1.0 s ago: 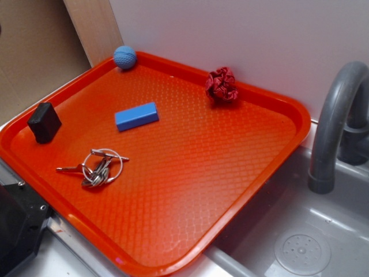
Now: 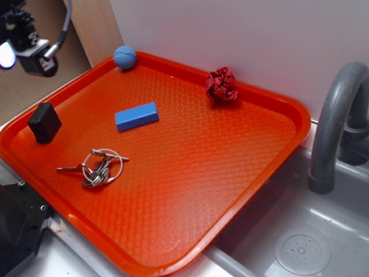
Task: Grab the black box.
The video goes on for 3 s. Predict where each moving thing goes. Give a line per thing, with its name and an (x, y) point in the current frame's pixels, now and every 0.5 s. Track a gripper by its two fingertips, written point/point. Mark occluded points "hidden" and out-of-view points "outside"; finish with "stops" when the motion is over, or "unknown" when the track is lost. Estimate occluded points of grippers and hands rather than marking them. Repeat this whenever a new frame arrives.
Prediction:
black box: (44, 122) (44, 122) (44, 122) (47, 123) (48, 116) (44, 93) (40, 61)
robot's right gripper: (4, 65)/(39, 70) outside/(35, 88) outside/(35, 88) (38, 122)/(73, 122) (51, 125)/(75, 125) (52, 84)/(73, 83) (50, 54)/(70, 57)

